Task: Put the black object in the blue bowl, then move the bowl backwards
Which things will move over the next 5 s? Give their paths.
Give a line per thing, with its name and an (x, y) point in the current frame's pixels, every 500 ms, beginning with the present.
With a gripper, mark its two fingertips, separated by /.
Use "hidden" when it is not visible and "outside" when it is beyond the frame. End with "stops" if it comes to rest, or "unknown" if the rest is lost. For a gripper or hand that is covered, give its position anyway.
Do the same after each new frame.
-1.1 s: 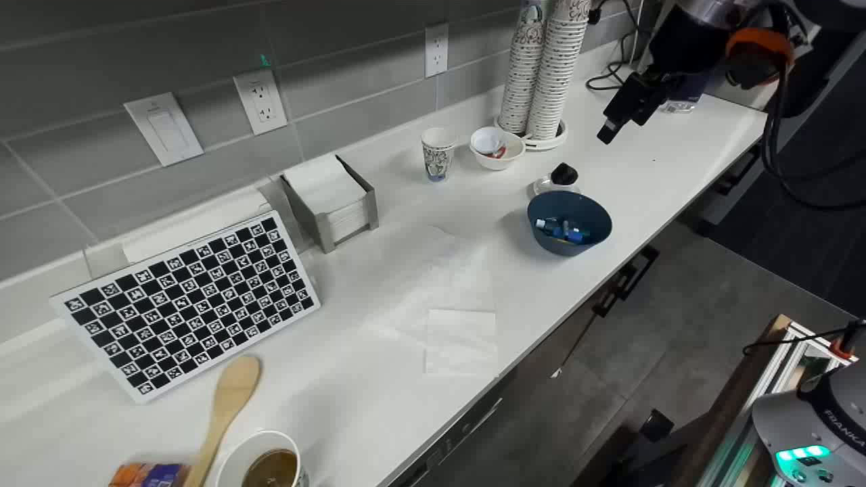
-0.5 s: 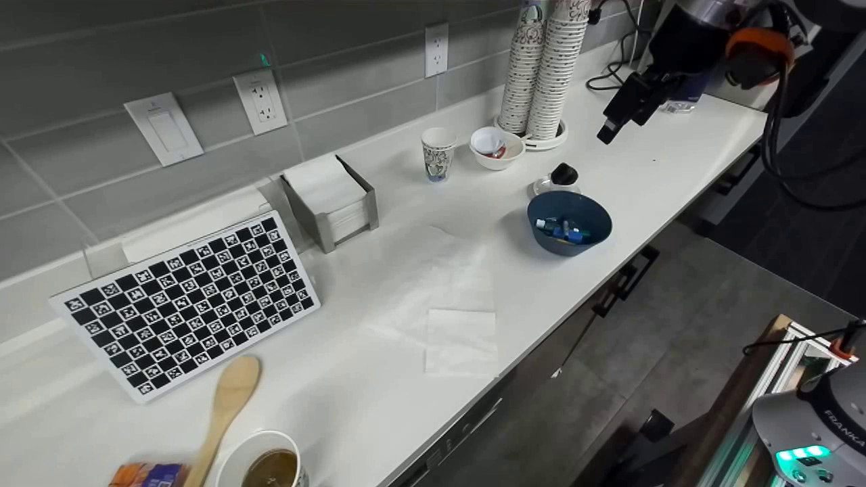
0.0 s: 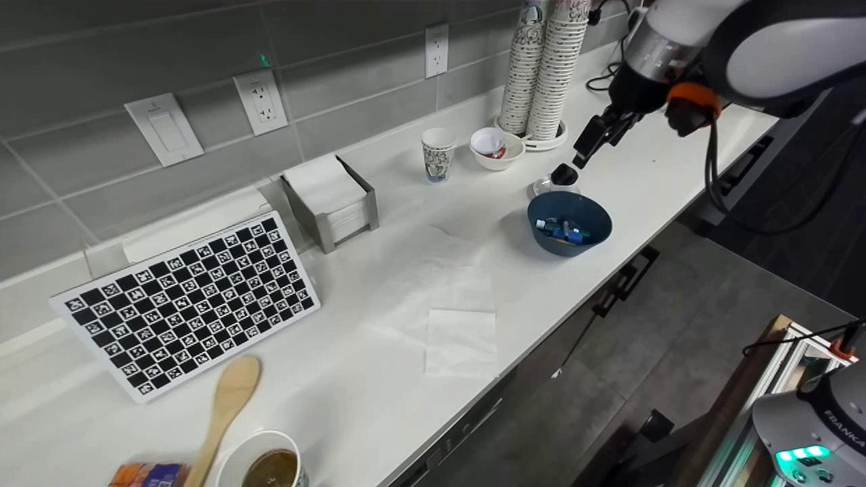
small black object: (564, 174) (564, 174) (564, 174) (564, 174) (564, 174) (564, 174) (564, 174) (569, 163) (587, 170) (589, 193) (571, 208)
gripper: (609, 142)/(578, 163) (601, 153)/(570, 173) (589, 157)/(557, 169) (583, 149)/(548, 149) (580, 162)/(546, 162) (578, 169)/(551, 169) (570, 170)/(562, 170) (570, 153)/(565, 153) (596, 155)/(590, 157) (592, 196)/(588, 197) (570, 205)/(566, 206)

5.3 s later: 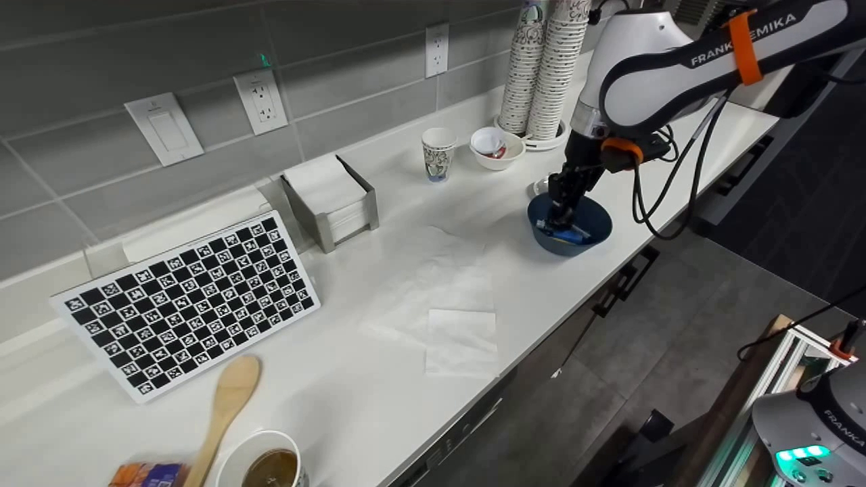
small black object: (559, 218) (562, 216) (566, 215) (566, 215) (566, 215) (560, 216) (535, 214) (487, 208) (454, 198) (443, 184) (439, 184)
blue bowl: (570, 223) (570, 223) (570, 223) (570, 223) (570, 223) (564, 224) (537, 223) (487, 217) (452, 207) (440, 191) (435, 189)
gripper: (570, 208)/(558, 213) (594, 187)/(572, 196) (612, 198)/(591, 199) (605, 207)/(582, 204) (600, 210)/(584, 207) (587, 219)/(583, 218) (575, 215)/(574, 215) (523, 204)/(521, 204) (491, 210)/(489, 209) (480, 195)/(478, 194) (471, 193)/(469, 192)

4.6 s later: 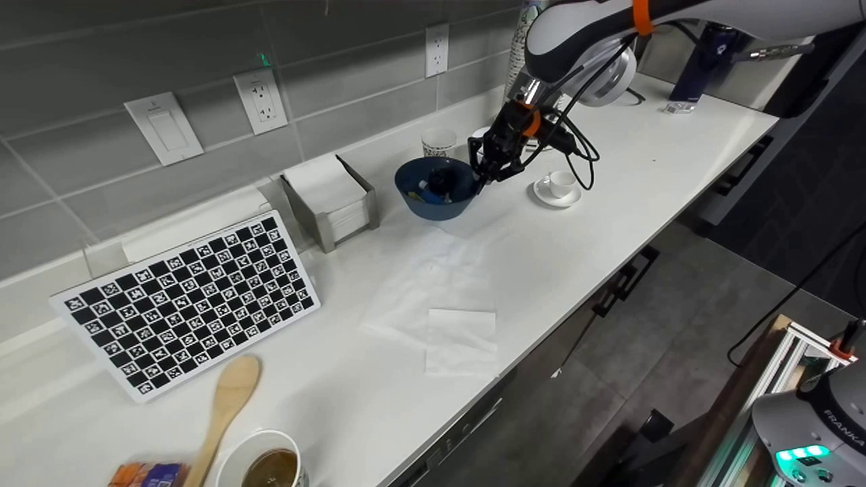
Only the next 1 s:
small black object: (441, 181) (439, 185) (441, 202)
blue bowl: (438, 188) (435, 190) (438, 206)
gripper: (477, 193)/(475, 192) (471, 196)/(469, 196) (473, 211)/(471, 210)

